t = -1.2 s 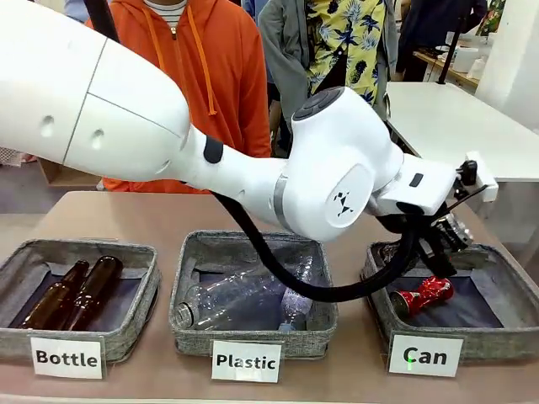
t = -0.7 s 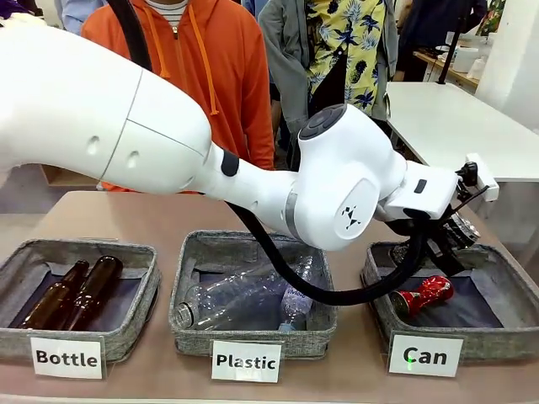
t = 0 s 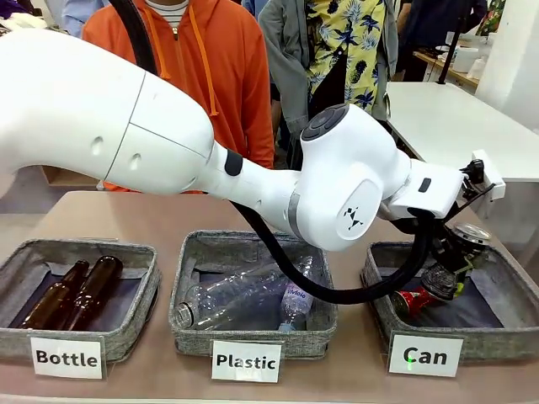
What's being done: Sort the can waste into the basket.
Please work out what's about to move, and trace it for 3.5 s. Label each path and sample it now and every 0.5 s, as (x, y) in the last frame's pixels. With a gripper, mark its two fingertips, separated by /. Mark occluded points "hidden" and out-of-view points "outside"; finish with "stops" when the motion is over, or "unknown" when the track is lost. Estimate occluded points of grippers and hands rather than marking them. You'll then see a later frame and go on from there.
crushed black and silver can: (455, 262) (446, 254) (423, 285) (437, 298) (442, 299) stops
crushed red can: (422, 296) (423, 297) (415, 281) (424, 293) stops
robot's left gripper: (466, 266)/(449, 235) (461, 258)/(440, 221) (432, 260)/(413, 226) (449, 245)/(424, 214) (358, 201)/(337, 185) (228, 195)/(209, 194) (42, 187)/(47, 211) (93, 184)/(92, 204)
robot's right gripper: outside outside outside outside (474, 227)/(462, 198) (361, 227)/(351, 195) (370, 213)/(365, 178) (361, 218)/(355, 183)

